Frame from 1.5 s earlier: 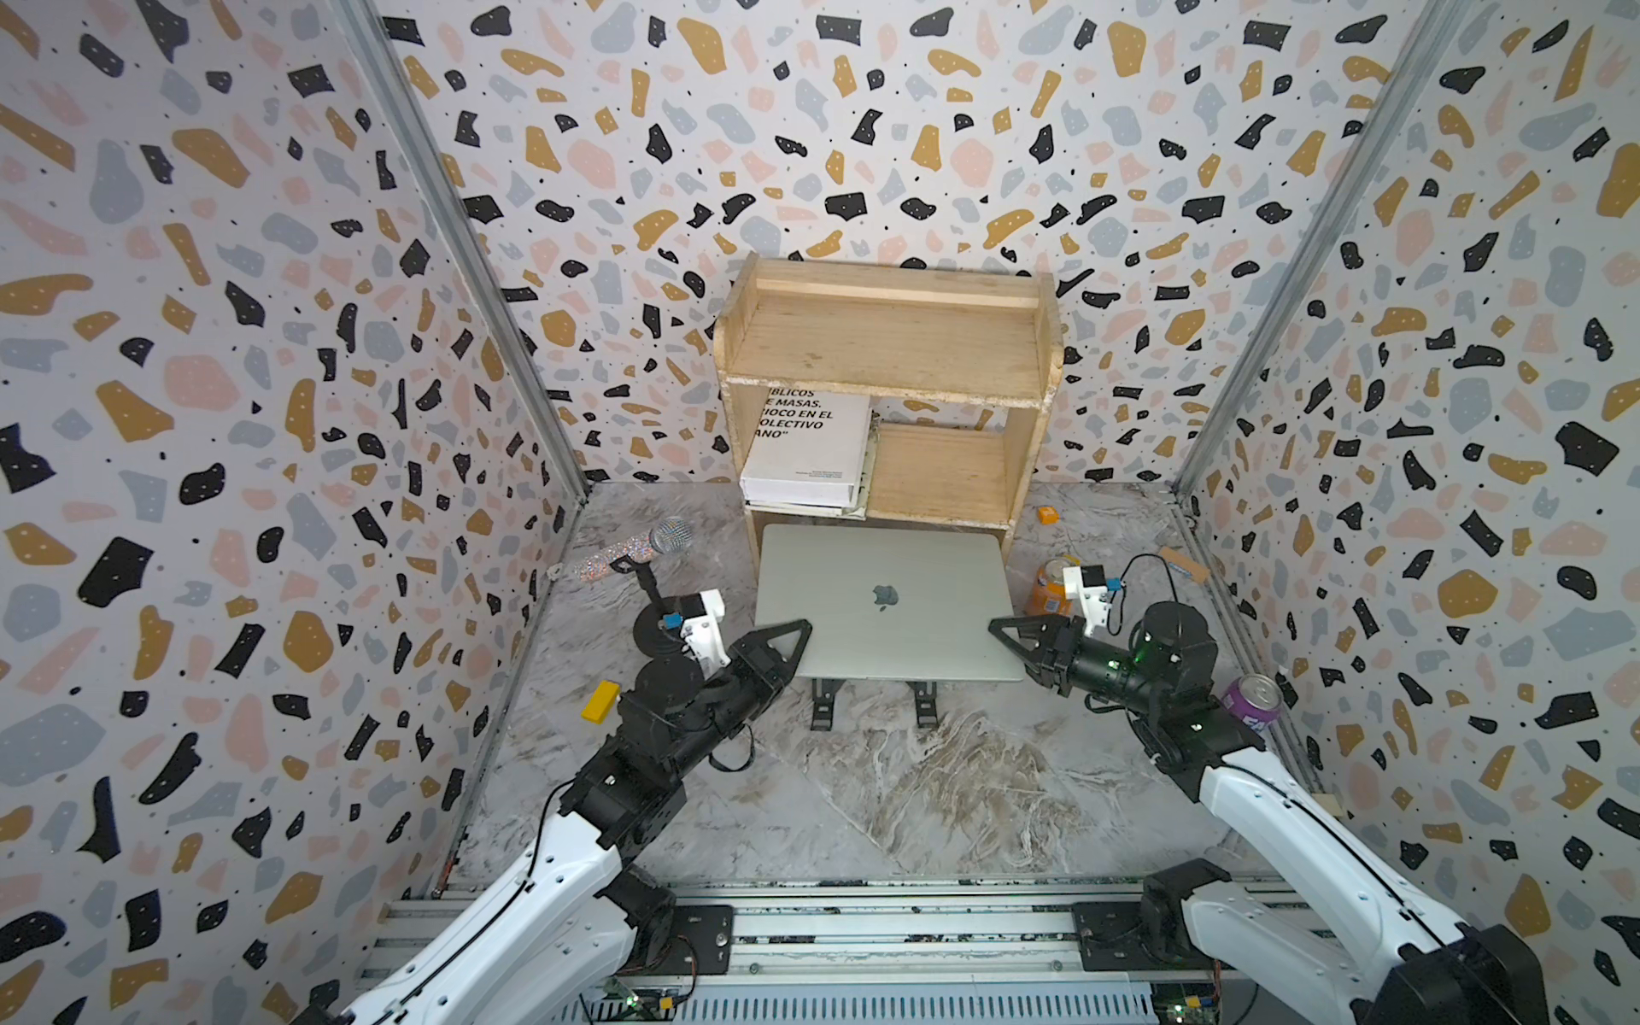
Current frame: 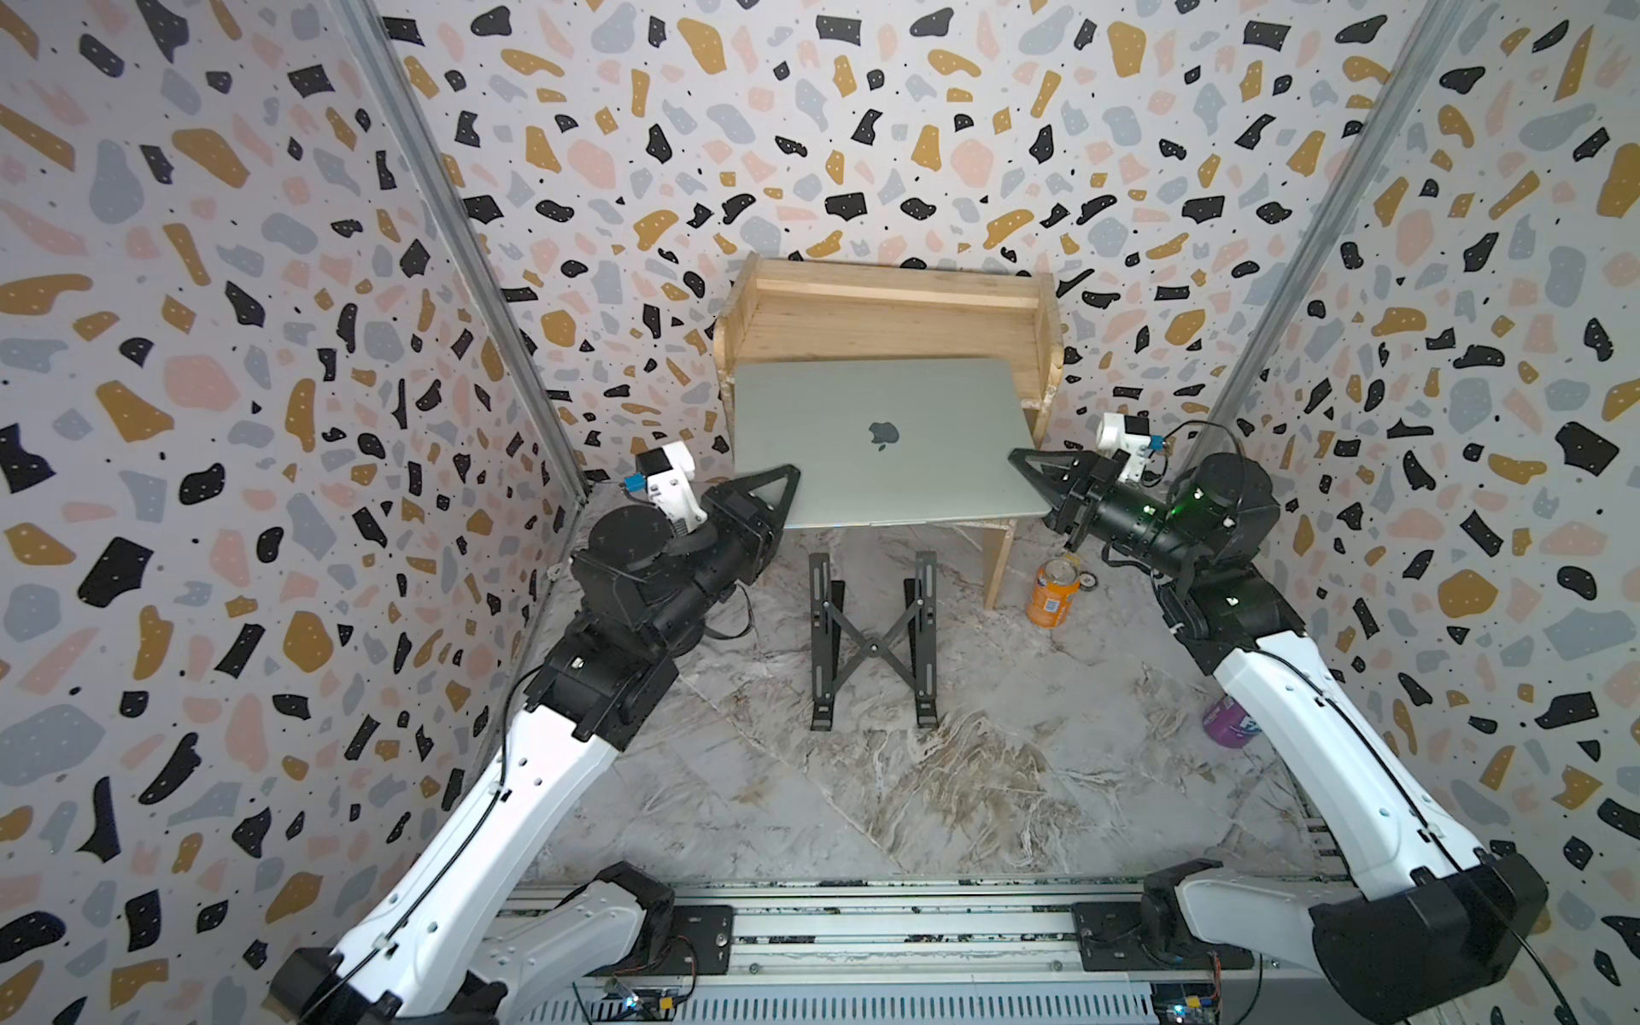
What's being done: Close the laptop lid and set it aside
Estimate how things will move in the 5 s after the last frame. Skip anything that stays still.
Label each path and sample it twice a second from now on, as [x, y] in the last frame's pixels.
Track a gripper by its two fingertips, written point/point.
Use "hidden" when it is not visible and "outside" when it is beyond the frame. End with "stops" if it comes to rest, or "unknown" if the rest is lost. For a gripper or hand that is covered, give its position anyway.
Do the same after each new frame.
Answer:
silver laptop: [884, 438] [889, 403] [895, 380] [902, 374] [908, 368] [911, 363] [912, 361] stops
robot's left gripper: [798, 483]/[802, 474] [801, 443]/[802, 433] [809, 400]/[810, 391] [811, 393]/[812, 383] [819, 389]/[819, 380] [823, 382]/[824, 369] [824, 378]/[825, 356] [824, 390]/[823, 345] [821, 419]/[821, 362] [789, 425]/[783, 366] [766, 508]/[762, 455]
robot's right gripper: [1009, 455]/[1007, 464] [1001, 425]/[999, 434] [1009, 393]/[1007, 403] [1005, 393]/[1002, 408] [988, 394]/[986, 440] [1041, 439]/[1049, 449] [944, 470]/[946, 471] [924, 436]/[926, 437] [915, 431]/[917, 432] [903, 423]/[906, 424] [904, 407]/[906, 409]

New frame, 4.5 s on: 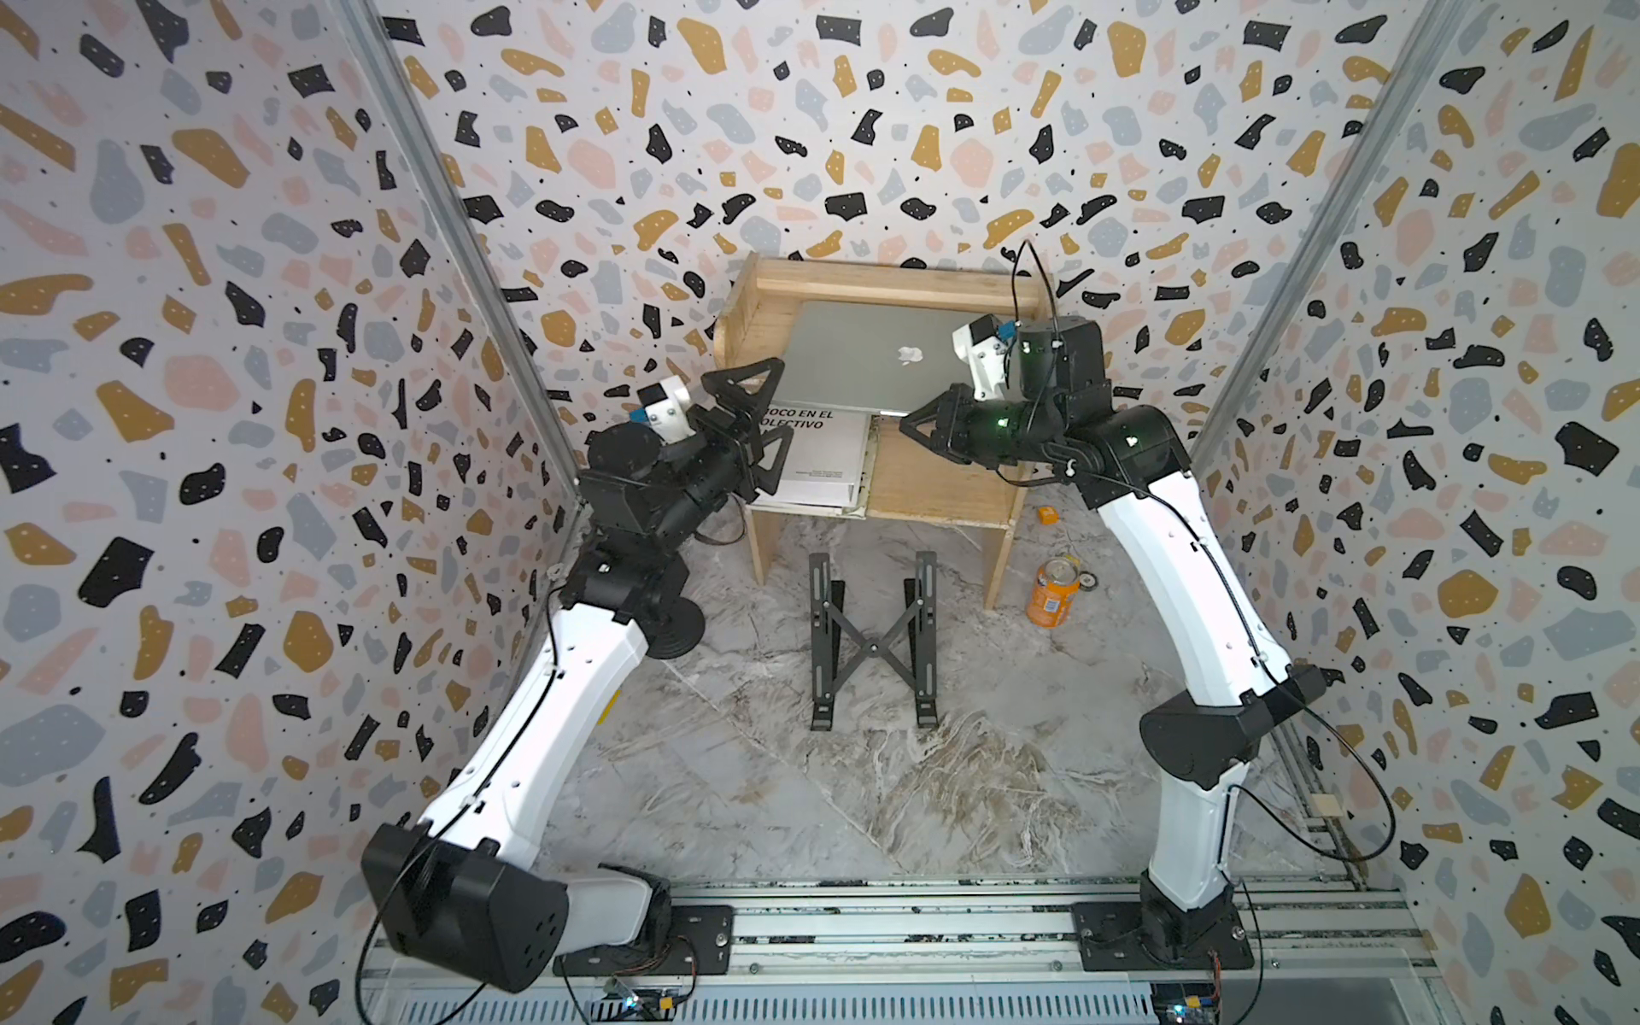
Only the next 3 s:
robot's left gripper: [789, 425]/[783, 366] [766, 508]/[762, 455] [758, 549]/[763, 500] [708, 584]/[757, 553] [654, 618]/[723, 600] [646, 652]/[713, 645] [639, 651]/[704, 644]
robot's right gripper: [903, 423]/[906, 424] [904, 407]/[906, 409] [917, 401]/[919, 403] [915, 396]/[940, 405] [1054, 611]/[1129, 599] [1089, 652]/[1158, 654] [1098, 650]/[1165, 658]

